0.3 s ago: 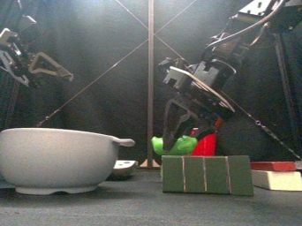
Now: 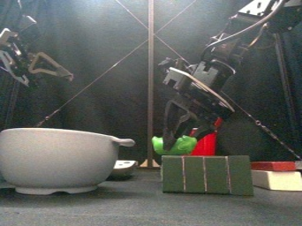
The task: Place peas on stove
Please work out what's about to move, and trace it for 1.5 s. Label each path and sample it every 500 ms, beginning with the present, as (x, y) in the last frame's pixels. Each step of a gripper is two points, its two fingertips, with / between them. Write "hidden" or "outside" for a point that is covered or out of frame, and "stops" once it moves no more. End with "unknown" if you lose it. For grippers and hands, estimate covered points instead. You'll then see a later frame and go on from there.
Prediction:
green toy pea pod: (174, 146) (148, 130) (132, 137) (115, 145)
right gripper: (167, 150)/(182, 147) (141, 133)/(154, 131) (124, 139)/(137, 138) (108, 146)/(120, 145)

